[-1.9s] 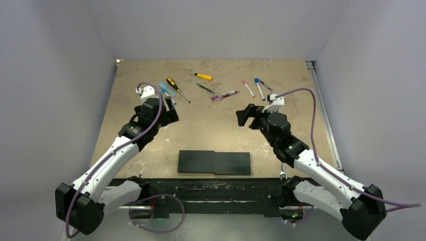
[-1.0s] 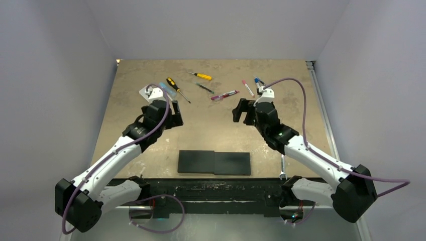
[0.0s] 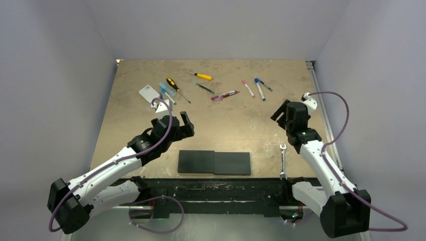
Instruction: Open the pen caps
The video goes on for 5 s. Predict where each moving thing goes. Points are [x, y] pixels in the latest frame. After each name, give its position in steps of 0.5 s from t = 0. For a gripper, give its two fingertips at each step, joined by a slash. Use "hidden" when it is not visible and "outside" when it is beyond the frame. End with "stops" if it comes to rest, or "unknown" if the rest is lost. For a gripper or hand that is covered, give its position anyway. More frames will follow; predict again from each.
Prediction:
white marker with blue ends: [260, 90] [260, 90] [260, 90] [260, 90] [260, 90] [261, 90] [258, 96] [251, 106] [244, 116] [241, 123] [239, 126]
blue marker cap: [257, 81] [257, 81] [257, 81] [257, 81] [257, 81] hidden hidden hidden [240, 108] [239, 111] hidden
robot's right gripper: [276, 113]/[288, 122] [267, 101]/[275, 106] [261, 90]/[270, 93] [260, 89]/[268, 91] [260, 92]/[265, 93] [260, 93]/[265, 94] [261, 92]/[263, 93] [255, 82]/[258, 83] [242, 121]/[244, 121] [242, 128]/[245, 128] [236, 123]/[245, 123]

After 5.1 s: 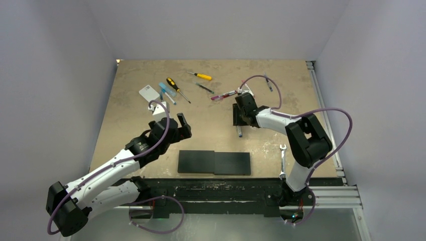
white marker with blue ends: [238, 126] [238, 126] [230, 115] [226, 124] [226, 126] [225, 126] [225, 125] [225, 125] [226, 124] [228, 123] [237, 119]
blue marker cap: hidden hidden [227, 99] [223, 108] [222, 111] [222, 111] [222, 110] [221, 108] [220, 107] [215, 98] [182, 78]
robot's left gripper: [171, 131]/[189, 127] [170, 131]/[189, 126] [189, 113]/[205, 114] [214, 108]/[224, 115] [222, 110]/[227, 114] [224, 111]/[226, 113] [225, 111]/[226, 112] [226, 110]/[227, 110] [221, 105]/[221, 106] [219, 100]/[219, 100] [189, 67]/[190, 67]
robot's right gripper: [235, 122]/[243, 121] [238, 121]/[238, 121] [228, 110]/[229, 109] [225, 121]/[225, 120] [224, 121]/[224, 121] [223, 121]/[224, 121] [220, 123]/[225, 117] [219, 123]/[219, 122] [219, 121]/[219, 120] [221, 120]/[221, 118] [230, 116]/[231, 115]

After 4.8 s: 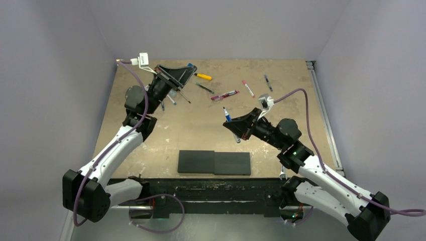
white marker with blue ends: [232, 125] [248, 110] [260, 110] [273, 109] [272, 113] [272, 117] [268, 120] [249, 122] [243, 133] [243, 136] [245, 136]
blue marker cap: [192, 67] [162, 98] [166, 108] [169, 118] [171, 119] [171, 120] [173, 120] [174, 120] [175, 122] [174, 123] hidden
robot's left gripper: [194, 66]/[194, 66] [166, 99]/[167, 99] [164, 115]/[166, 115] [169, 119]/[171, 119] [170, 119]/[172, 118] [171, 120]/[173, 120] [173, 121]/[174, 120] [175, 121]/[176, 120] [176, 123]/[177, 123] [175, 124]/[176, 124] [165, 115]/[167, 114]
robot's right gripper: [225, 121]/[226, 120] [245, 106]/[247, 106] [269, 102]/[271, 102] [272, 109]/[274, 110] [270, 110]/[273, 111] [272, 114]/[273, 114] [268, 117]/[273, 118] [253, 120]/[253, 120] [242, 133]/[243, 133] [236, 133]/[246, 135] [235, 118]/[250, 119]

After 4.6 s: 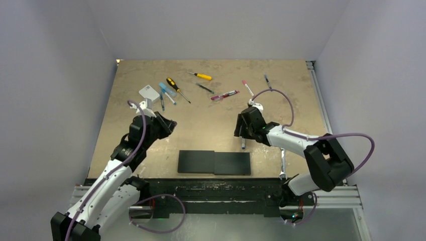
robot's left gripper: [173, 123]/[175, 122] [158, 115]/[159, 114] [149, 125]/[150, 124] [147, 122]/[151, 119] [147, 123]/[154, 118] [160, 106]/[171, 101] [166, 114]/[177, 111] [168, 122]/[178, 119] [168, 122]/[178, 119] [169, 122]/[178, 119] [171, 118]/[180, 114]
robot's right gripper: [235, 132]/[247, 134] [236, 114]/[251, 115] [237, 124]/[252, 124] [237, 123]/[252, 123] [238, 123]/[252, 123] [233, 102]/[249, 104] [262, 77]/[274, 82] [265, 77]/[275, 81] [265, 80]/[272, 82] [270, 82]/[270, 82] [267, 68]/[267, 69]

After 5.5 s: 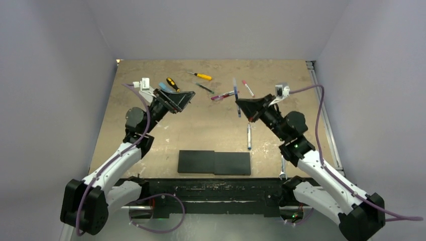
thin dark blue pen: [237, 99] [235, 113] [233, 114] [233, 114] [232, 115] [228, 116] [228, 117] stops
clear pen cap: [234, 84] [231, 97] [229, 99] [230, 99] [230, 100] [227, 101] stops
robot's left gripper: [188, 92]/[194, 92] [224, 96]/[226, 101] [231, 97]/[233, 101] [234, 98]/[234, 99] [235, 101]/[235, 101] [231, 100]/[231, 100] stops
robot's right gripper: [238, 99]/[238, 99] [235, 112]/[235, 112] [233, 114]/[233, 114] [233, 115]/[233, 115] [230, 118]/[234, 113] [226, 115]/[233, 105] [224, 114]/[225, 112] stops

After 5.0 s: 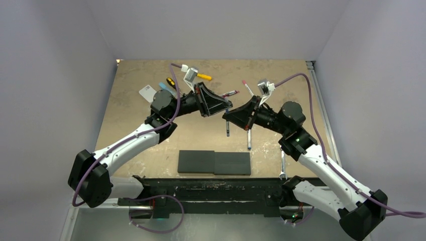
thin dark blue pen: [227, 119] [232, 123] [248, 114] [257, 124] [257, 132] [256, 136] stops
clear pen cap: [227, 104] [207, 68] [192, 85] hidden hidden hidden hidden hidden hidden hidden hidden
robot's left gripper: [232, 102]/[232, 103] [213, 67]/[213, 67] [190, 88]/[191, 88] [180, 122]/[181, 121] [181, 124]/[182, 124] [181, 124]/[182, 124] [181, 125]/[183, 125] [171, 122]/[172, 122] [151, 129]/[152, 127] [149, 130]/[151, 129] [149, 128]/[153, 125]
robot's right gripper: [224, 114]/[224, 113] [228, 117]/[228, 117] [246, 106]/[247, 106] [257, 119]/[257, 119] [256, 129]/[257, 129] [256, 130]/[258, 131] [254, 131]/[259, 132] [249, 115]/[259, 117] [244, 120]/[252, 120] stops

